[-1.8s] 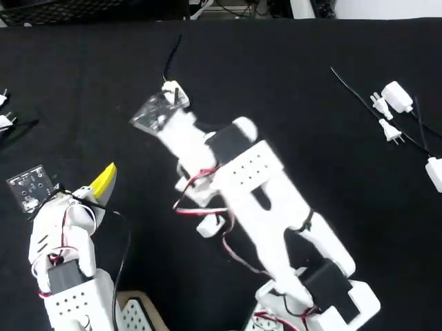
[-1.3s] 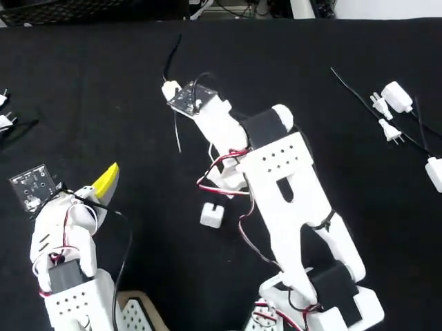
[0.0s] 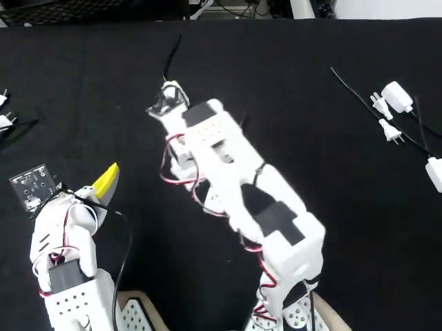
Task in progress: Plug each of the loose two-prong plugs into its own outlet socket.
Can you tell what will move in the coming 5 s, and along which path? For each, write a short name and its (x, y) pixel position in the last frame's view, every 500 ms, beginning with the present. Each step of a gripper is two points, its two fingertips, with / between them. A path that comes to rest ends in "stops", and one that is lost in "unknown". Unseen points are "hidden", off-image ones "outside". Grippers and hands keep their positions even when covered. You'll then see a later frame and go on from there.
white outlet socket with black cord: (215, 201) (215, 200) (216, 197) (220, 193) (222, 191) hidden hidden hidden (214, 189) (198, 189) (182, 188)
right gripper: (205, 204)/(235, 191) (205, 206)/(234, 193) (207, 204)/(231, 193) (210, 198)/(230, 188) (209, 190)/(228, 181) (199, 177)/(217, 167) (196, 174)/(215, 164) (205, 186)/(225, 177) (204, 193)/(224, 184) (188, 193)/(208, 183) (173, 192)/(191, 181)

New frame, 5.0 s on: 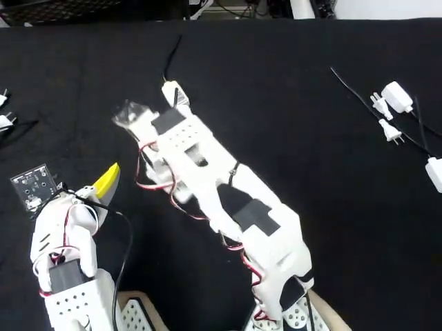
white outlet socket with black cord: (182, 188) (166, 163) (156, 148) hidden hidden hidden hidden hidden (149, 170) (171, 177) (183, 185)
left gripper: (59, 181)/(117, 163) (88, 168)/(147, 164) (105, 159)/(165, 165) (103, 157)/(163, 165) (101, 155)/(160, 164) (88, 158)/(147, 164) (61, 170)/(117, 166) (33, 181)/(86, 168) (20, 186)/(74, 167) (22, 184)/(77, 166) (23, 183)/(78, 166)
right gripper: (173, 192)/(191, 181) (157, 167)/(175, 155) (148, 152)/(166, 141) (149, 154)/(167, 142) (151, 157)/(169, 144) (148, 159)/(166, 145) (139, 163)/(157, 146) (130, 167)/(149, 146) (135, 177)/(154, 154) (154, 180)/(172, 158) (162, 180)/(181, 156)

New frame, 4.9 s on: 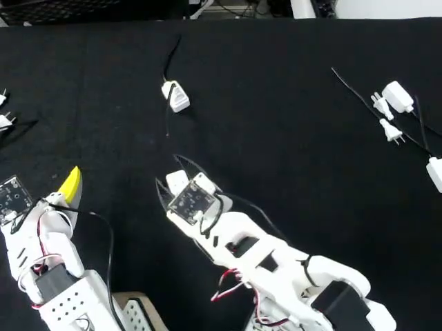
white outlet socket with black cord: (182, 185) (189, 182) (199, 179) (210, 177) (211, 177) (213, 177) (213, 177) (214, 177) (217, 175) (219, 173) (222, 173)
left gripper: (22, 184)/(77, 166) (26, 181)/(83, 165) (44, 169)/(104, 159) (90, 148)/(148, 149) (123, 149)/(168, 156) (156, 149)/(189, 162) (179, 153)/(204, 171) (185, 160)/(209, 178) (190, 154)/(213, 171) (196, 147)/(217, 164) (201, 142)/(221, 160)
right gripper: (155, 177)/(173, 154) (187, 190)/(212, 165) (215, 195)/(245, 170) (226, 186)/(254, 162) (228, 185)/(255, 161) (230, 185)/(257, 161) stops

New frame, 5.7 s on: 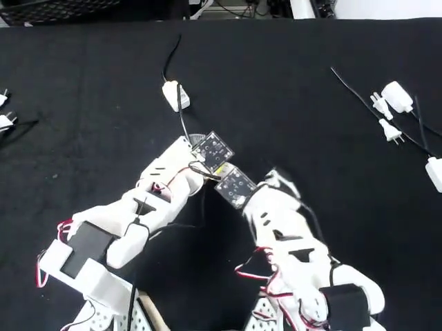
white outlet socket with black cord: (224, 174) (229, 177) (230, 177) stops
left gripper: (209, 137)/(227, 163) (211, 139)/(227, 165) (209, 139)/(225, 165) (209, 139)/(225, 165) (206, 141)/(222, 167) (202, 144)/(216, 167) stops
right gripper: (236, 184)/(268, 162) (260, 179)/(301, 163) (276, 169)/(321, 151) (300, 127)/(349, 117) (366, 127)/(414, 126) (405, 139)/(439, 136) (403, 131)/(437, 141) (397, 126)/(430, 141) (389, 116)/(417, 131) (384, 114)/(409, 126) (379, 114)/(403, 122)

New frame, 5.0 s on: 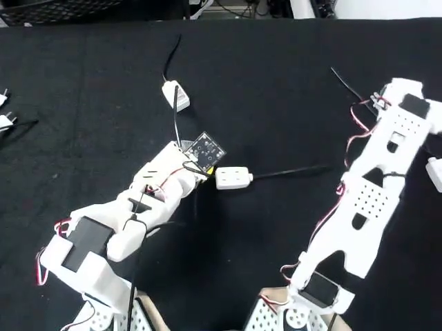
white two-prong plug with black cord: (381, 105) (381, 105) (381, 105) (383, 104) (385, 102) (383, 102) (382, 102) (381, 103) (380, 104) (374, 109) (368, 117)
right gripper: (379, 114)/(403, 122) (378, 115)/(402, 121) (378, 116)/(400, 121) (383, 121)/(403, 124) (383, 121)/(404, 121) (378, 116)/(400, 117) (379, 114)/(402, 114) (377, 118)/(400, 114) (375, 121)/(398, 114) (371, 125)/(391, 118) (368, 130)/(382, 124)

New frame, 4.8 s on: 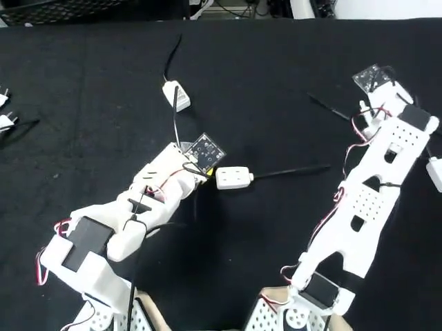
white two-prong plug with black cord: (368, 113) (367, 119) (365, 121) (351, 126) (354, 104) (320, 99) (275, 99) hidden hidden hidden hidden
left gripper: (202, 144)/(216, 165) (202, 144)/(216, 165) (202, 144)/(216, 165) (202, 144)/(216, 165) (199, 140)/(216, 164) (191, 132)/(211, 153) (183, 123)/(206, 138) (179, 122)/(206, 136) (177, 125)/(206, 137) (175, 126)/(204, 140) (174, 126)/(202, 141)
right gripper: (367, 128)/(384, 121) (368, 132)/(379, 126) (365, 133)/(375, 127) (352, 137)/(362, 131) (355, 115)/(365, 110) (321, 110)/(331, 104) (277, 110)/(287, 105) (244, 141)/(254, 136) (224, 168)/(234, 163) (221, 176)/(230, 171) (219, 181)/(229, 176)

